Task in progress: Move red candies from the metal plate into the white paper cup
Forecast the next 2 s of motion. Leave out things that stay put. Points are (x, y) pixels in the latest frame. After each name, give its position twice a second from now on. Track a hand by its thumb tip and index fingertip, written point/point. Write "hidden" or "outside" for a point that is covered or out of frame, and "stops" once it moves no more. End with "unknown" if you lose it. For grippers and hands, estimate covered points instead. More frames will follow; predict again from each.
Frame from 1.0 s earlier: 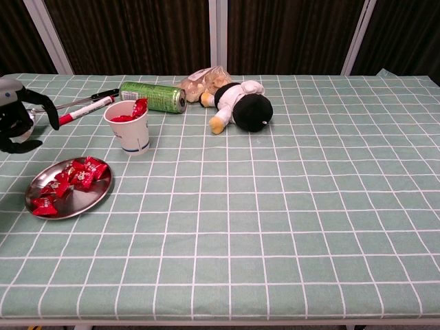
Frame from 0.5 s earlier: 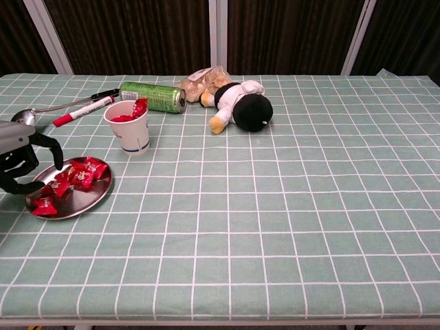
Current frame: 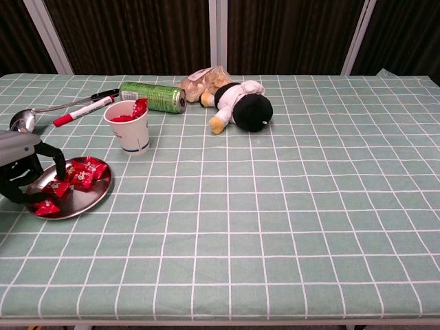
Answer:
red wrapped candy: (56, 189) (56, 175) (76, 110) (108, 107) (125, 110)
red wrapped candy: (45, 207) (54, 209) stops
black five-fingered robot hand: (47, 196)/(61, 178) (52, 182)/(59, 167) (74, 117)/(80, 102) (104, 113)/(110, 99) (116, 111)/(127, 97)

